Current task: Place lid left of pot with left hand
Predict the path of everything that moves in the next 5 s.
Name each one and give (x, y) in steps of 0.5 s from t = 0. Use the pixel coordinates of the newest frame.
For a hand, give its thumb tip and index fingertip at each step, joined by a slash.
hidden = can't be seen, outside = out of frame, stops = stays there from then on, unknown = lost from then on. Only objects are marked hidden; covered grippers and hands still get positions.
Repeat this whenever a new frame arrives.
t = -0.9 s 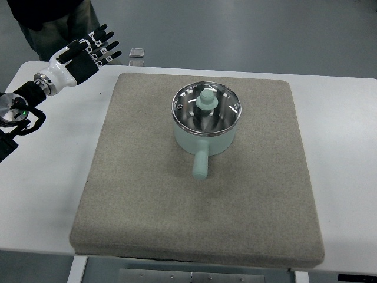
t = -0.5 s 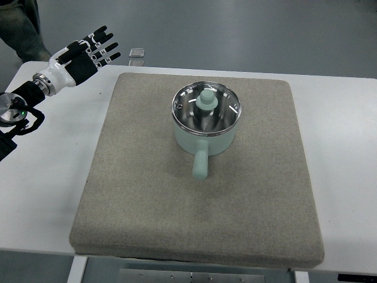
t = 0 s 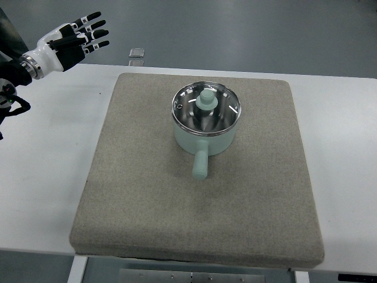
glass lid with mint green knob: (206, 107) (206, 107) (206, 107) (206, 107) (206, 107) (206, 107) (206, 107) (207, 108) (206, 100) (191, 93) (169, 99)
black and white five-fingered robot hand: (108, 32)/(100, 14) (149, 66)/(165, 29) (183, 100)/(218, 67) (192, 103)/(223, 80) (197, 107)/(222, 93) (201, 103)/(219, 95) (202, 103)/(216, 97) (203, 104)/(216, 98) (203, 94)/(216, 89) (188, 86)/(201, 79) (164, 94)/(178, 83)

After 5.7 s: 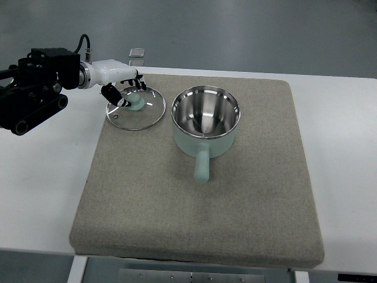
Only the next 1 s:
black and white five-fingered robot hand: (130, 105)/(145, 89) (139, 83)/(139, 49) (139, 59)/(128, 35)

